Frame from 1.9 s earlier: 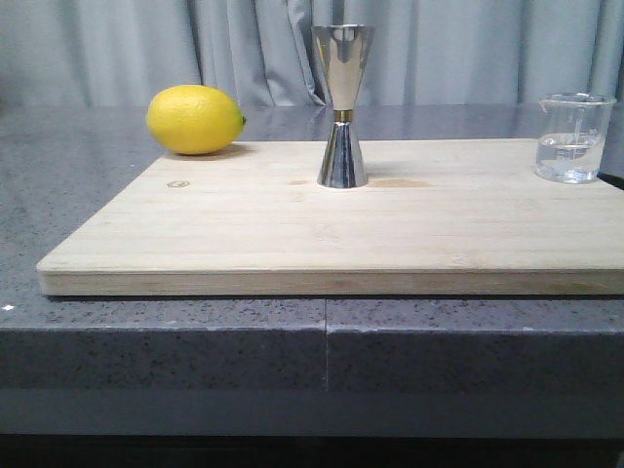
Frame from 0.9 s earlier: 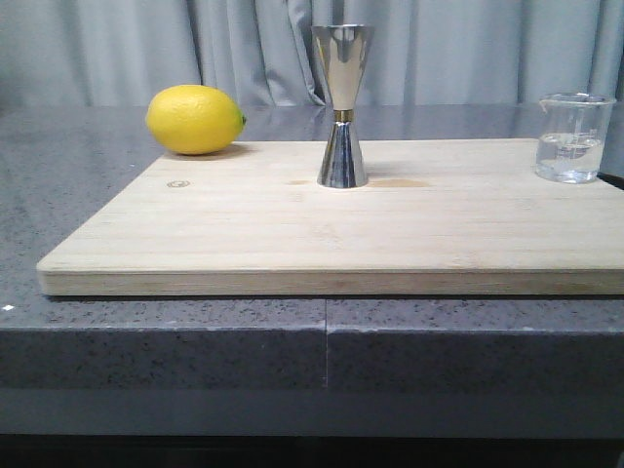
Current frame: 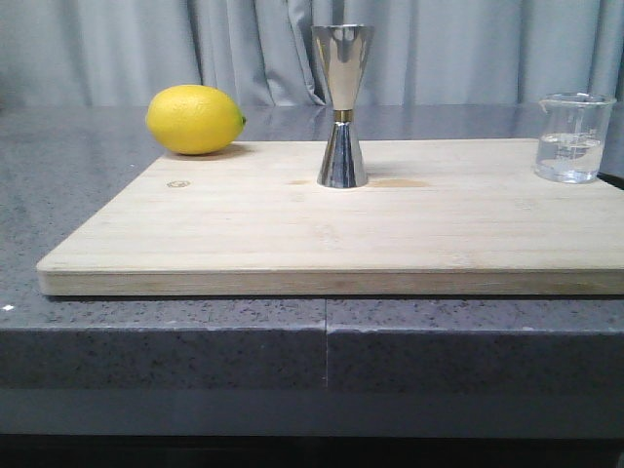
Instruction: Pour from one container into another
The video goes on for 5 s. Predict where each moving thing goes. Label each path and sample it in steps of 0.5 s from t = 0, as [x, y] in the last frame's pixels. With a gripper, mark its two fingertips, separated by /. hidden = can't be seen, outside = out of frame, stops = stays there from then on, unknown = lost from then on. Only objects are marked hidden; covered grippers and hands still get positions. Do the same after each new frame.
robot's left gripper: outside outside outside outside outside outside [216, 93]/[281, 110] [288, 97]/[352, 108] [339, 112]/[399, 119] [356, 109]/[395, 113] [364, 133]/[387, 136]

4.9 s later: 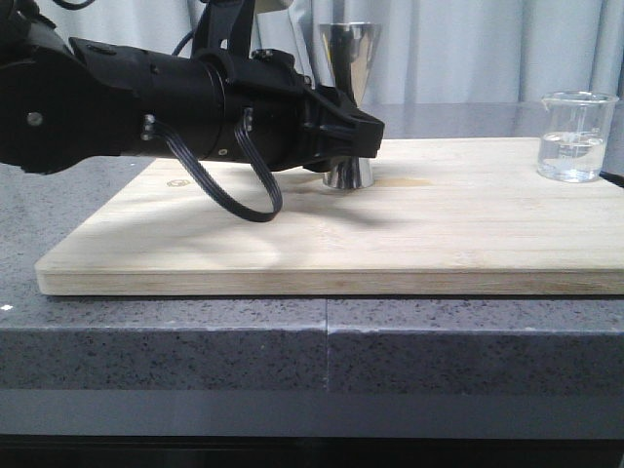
steel double-cone jigger: [349, 105] [353, 102] [359, 101] [360, 78] stops
robot's left gripper: [364, 134]/[386, 137] [369, 130]/[387, 132] [376, 131]/[394, 133] [379, 98]/[397, 98] [380, 104]/[398, 105] stops
robot's right gripper: outside outside outside [618, 129]/outside [565, 134]/outside [538, 142]/[605, 134] [518, 157]/[582, 148] [519, 155]/[582, 144] [522, 147]/[587, 136] [526, 146]/[583, 136] [532, 145]/[578, 137]

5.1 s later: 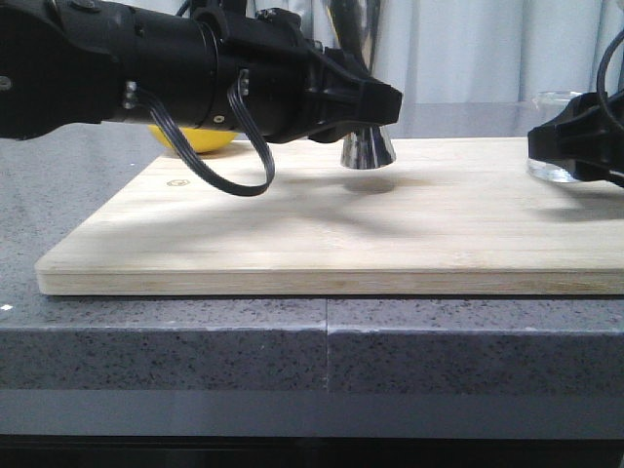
steel double-cone jigger: [362, 77] [367, 82] [372, 95] [384, 100] [395, 106] [406, 110] [413, 112] [420, 113] [421, 113] [419, 113] [412, 112]
small clear glass beaker: [564, 137] [560, 113] [570, 51] hidden hidden hidden hidden hidden hidden hidden hidden
robot's left gripper: [381, 105]/[399, 106] [385, 109]/[403, 111] [389, 124]/[407, 126] [401, 135]/[418, 138] [413, 131]/[430, 134] [426, 140]/[443, 144] [433, 141]/[450, 145] [442, 146]/[459, 150] [443, 145]/[460, 149] [443, 145]/[460, 149] [431, 143]/[447, 146]
robot's right gripper: [532, 145]/[578, 137] [531, 122]/[577, 114] [544, 56]/[592, 45] outside outside outside outside outside outside outside outside

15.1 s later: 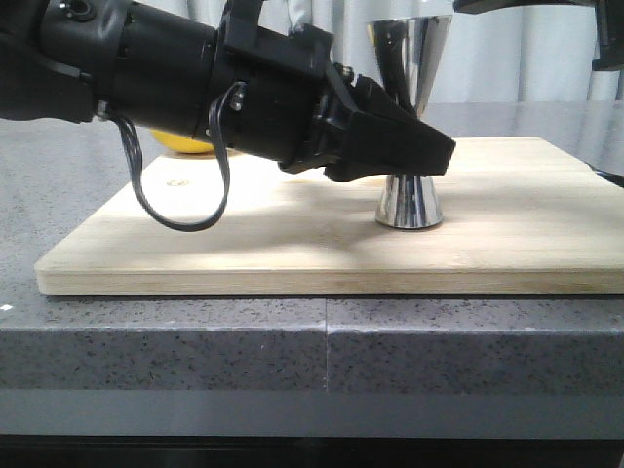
small clear glass beaker: hidden hidden [484, 23] [485, 46] [486, 69] [488, 90] [492, 110] [489, 117] stops
robot's right gripper: outside outside [468, 35]/outside [520, 24]/outside [479, 69]/[516, 49] [452, 116]/[487, 102] [469, 119]/[504, 106] [461, 126]/[496, 114] [461, 125]/[496, 113] [455, 128]/[501, 112] [450, 109]/[499, 93]

